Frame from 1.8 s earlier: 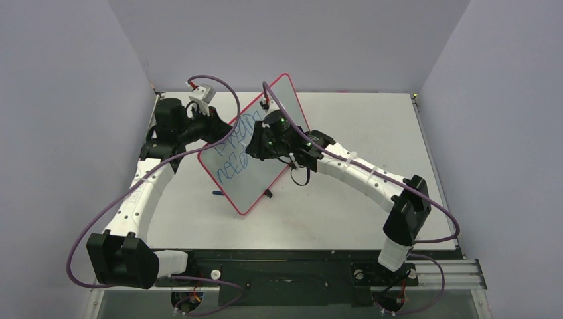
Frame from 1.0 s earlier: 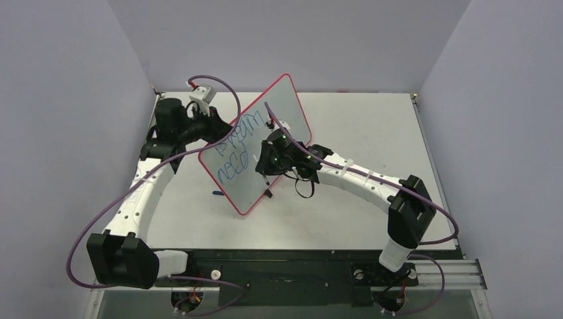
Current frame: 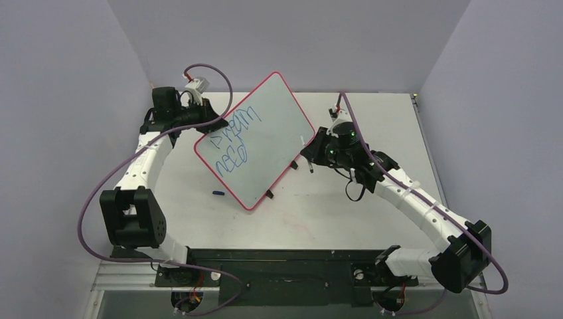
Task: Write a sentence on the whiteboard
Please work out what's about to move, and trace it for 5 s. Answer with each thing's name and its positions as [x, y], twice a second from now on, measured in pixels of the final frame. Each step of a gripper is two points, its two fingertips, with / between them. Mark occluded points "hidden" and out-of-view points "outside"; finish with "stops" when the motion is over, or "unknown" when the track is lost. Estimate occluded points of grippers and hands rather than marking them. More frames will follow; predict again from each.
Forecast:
red-framed whiteboard: [256, 142] [260, 143] [265, 146] [269, 151] stops
white marker pen: [307, 154] [317, 155] [314, 156] [311, 157] [311, 157] [310, 160] [309, 163] [302, 166] [297, 167] [298, 163] [301, 156]
robot's left gripper: [227, 124]/[228, 124] [231, 124]/[233, 124] [234, 132]/[236, 132] [233, 137]/[238, 138] [235, 141]/[245, 145] [231, 127]/[243, 133] [265, 129]/[273, 145] [282, 150]/[282, 169] [288, 159]/[288, 163] [288, 161]/[288, 163] [290, 156]/[290, 158]
robot's right gripper: [302, 152]/[305, 153] [312, 152]/[314, 153] [308, 154]/[310, 154] [306, 155]/[309, 155] [307, 155]/[309, 155] [305, 157]/[307, 157] [302, 159]/[305, 159] [294, 164]/[296, 164] [288, 168]/[290, 168] [287, 167]/[295, 165] [289, 162]/[296, 161]

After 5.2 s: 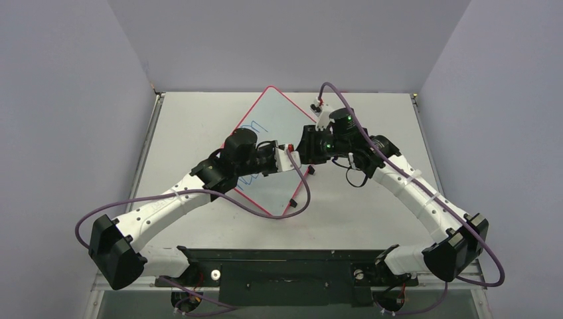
white marker pen: [303, 153] [304, 150] [304, 150] [306, 151] [310, 152] [308, 155] [286, 162] [263, 167] [258, 167] stops
robot's left gripper: [291, 154]/[291, 156] [292, 153]/[293, 155] [292, 152]/[293, 155] [292, 151]/[293, 156] [256, 124]/[265, 137] [226, 124]/[237, 125] [226, 130]/[236, 131] [229, 137]/[238, 137] stops
robot's right gripper: [290, 159]/[296, 158] [291, 153]/[295, 153] [291, 153]/[295, 153] [293, 154]/[295, 154] [303, 148]/[306, 148] [306, 152]/[308, 152] [273, 164]/[275, 163] [251, 164]/[254, 163] stops

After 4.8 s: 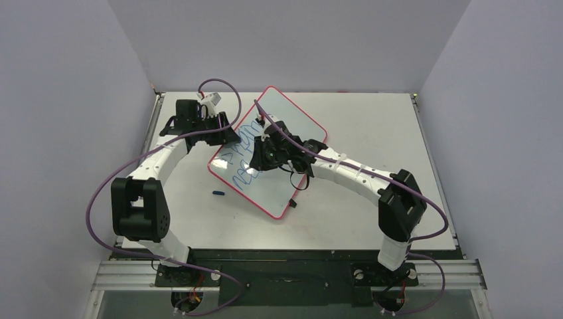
white marker pen: [258, 167] [260, 163] [265, 159] [288, 154] [306, 155] [312, 157] [314, 158] [314, 159] [312, 159] [309, 154] [302, 148]
robot's left gripper: [232, 140]/[240, 139] [232, 140]/[240, 139] [232, 140]/[240, 139] [240, 132]/[247, 131] [257, 122]/[263, 120] [271, 112]/[277, 111] [271, 116]/[278, 115] [262, 110]/[270, 109] [259, 113]/[265, 111] [262, 117]/[263, 117] [263, 118]/[264, 118]
robot's right gripper: [251, 165]/[254, 164] [254, 162]/[257, 161] [256, 160]/[259, 160] [284, 148]/[287, 148] [299, 153]/[302, 153] [306, 154]/[309, 154] [308, 155]/[311, 155] [308, 155]/[310, 155] [305, 156]/[307, 156] [303, 155]/[306, 155] [295, 147]/[298, 147]

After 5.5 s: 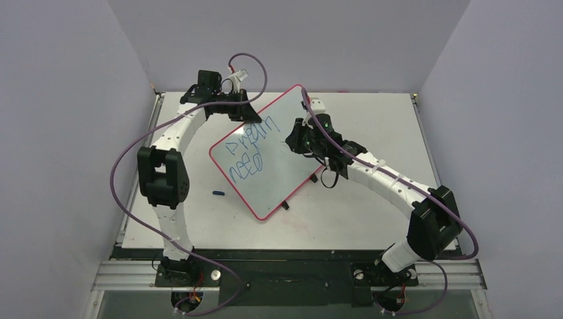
white marker pen: [294, 143] [289, 145] [285, 145] [282, 147] [284, 152] [285, 150] [286, 146] [287, 148] [291, 149] [300, 144] [297, 140]
robot's right gripper: [286, 141]/[289, 140] [281, 143]/[284, 143] [278, 144]/[281, 144] [274, 147]/[277, 146] [278, 152]/[281, 151] [282, 149]/[284, 149] [279, 143]/[282, 142] [279, 143]/[282, 142] [284, 148]/[287, 147] [294, 142]/[297, 142] [290, 136]/[293, 136]

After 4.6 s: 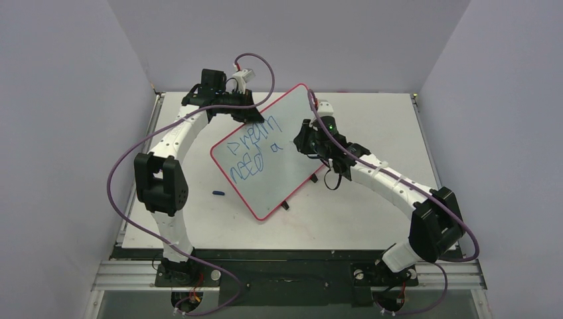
white marker pen: [302, 143] [296, 139] [293, 140] [289, 142] [292, 147] [298, 145] [300, 141] [300, 139] [302, 134] [304, 131] [301, 129]
robot's right gripper: [295, 141]/[298, 141] [289, 136]/[292, 136] [286, 138]/[289, 138] [281, 141]/[284, 141] [286, 146]/[289, 146] [292, 143]/[295, 143] [294, 137]/[297, 137] [293, 136]/[296, 136] [296, 131]/[299, 131] [296, 129]/[299, 129] [294, 126]/[297, 126]

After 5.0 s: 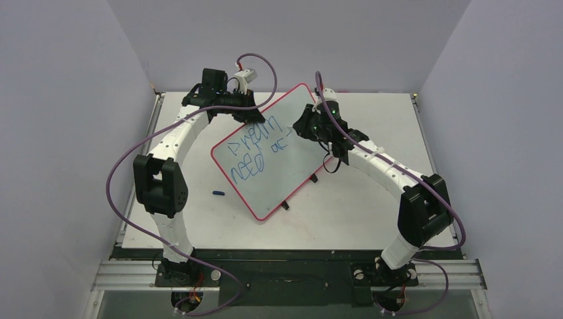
white marker pen: [301, 129] [302, 133] [303, 137] [304, 138] [306, 135] [307, 132] [309, 131] [311, 136] [311, 133] [308, 121] [305, 122]
robot's right gripper: [294, 126]/[297, 126] [294, 136]/[297, 136] [296, 137]/[299, 138] [298, 136]/[301, 137] [300, 133]/[302, 133] [303, 129]/[306, 129] [300, 127]/[303, 128] [303, 134]/[306, 135] [304, 133]/[306, 133] [301, 115]/[304, 116] [298, 122]/[301, 122]

